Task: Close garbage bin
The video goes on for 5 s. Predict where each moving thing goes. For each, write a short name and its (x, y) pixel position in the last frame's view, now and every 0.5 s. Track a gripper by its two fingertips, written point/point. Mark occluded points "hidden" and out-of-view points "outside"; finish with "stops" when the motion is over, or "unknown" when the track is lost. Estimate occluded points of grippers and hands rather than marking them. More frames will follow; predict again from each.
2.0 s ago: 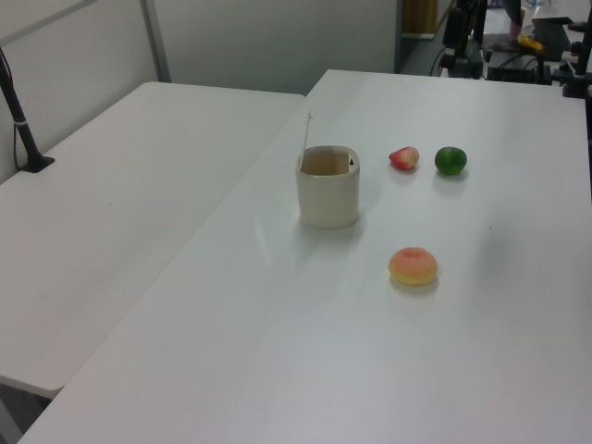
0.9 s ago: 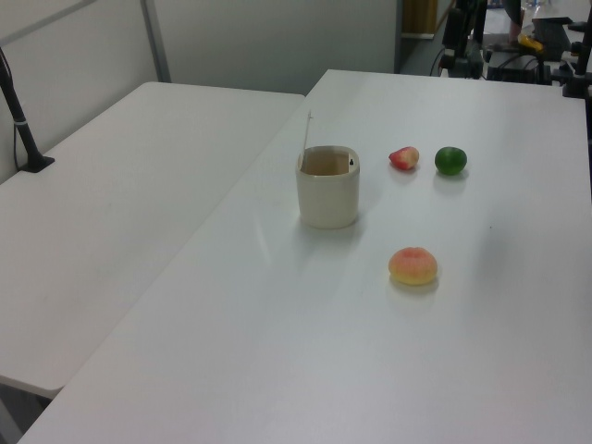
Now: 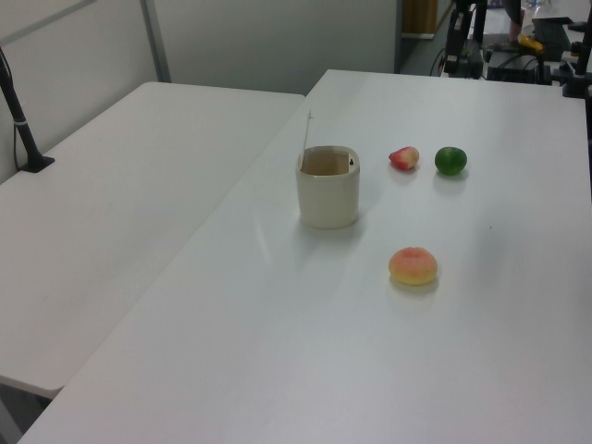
cream garbage bin lid: (306, 141) (306, 141) (306, 141) (306, 141) (306, 141) (306, 141) (306, 141) (306, 141) (309, 142) (316, 146) (322, 152)
gripper: (450, 72)/(449, 73) (430, 73)/(430, 73) (399, 64)/(399, 64) (348, 60)/(348, 60) (323, 74)/(323, 74) (306, 91)/(306, 92) (302, 106)/(302, 106) (301, 115)/(301, 115) (307, 118)/(307, 118) (324, 127)/(324, 127) (336, 136)/(336, 136)

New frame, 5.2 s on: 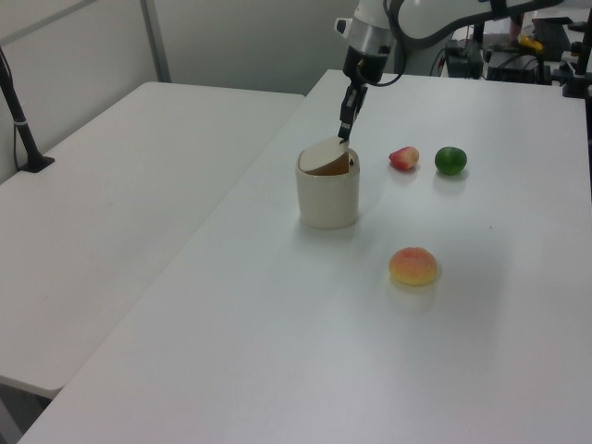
gripper: (342, 137)/(342, 137) (349, 142)/(349, 142) (352, 152)/(352, 152) (352, 159)/(352, 159) (350, 160)/(350, 160) (350, 160)/(350, 161) (350, 161)/(350, 161) (349, 162)/(349, 162) (349, 158)/(349, 158) (357, 137)/(357, 137) (395, 93)/(389, 101)

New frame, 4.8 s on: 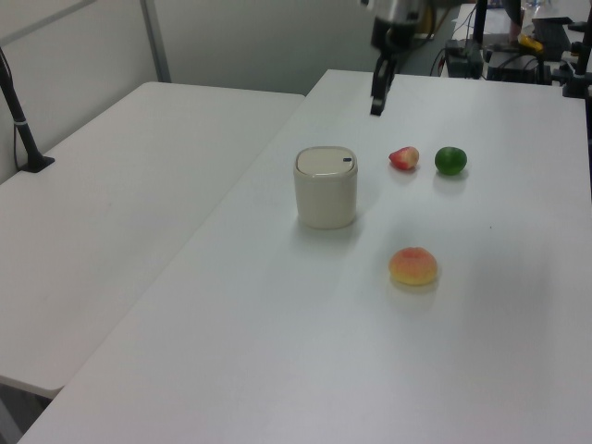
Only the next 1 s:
gripper: (379, 110)/(376, 114) (433, 61)/(422, 73) (479, 40)/(468, 51)

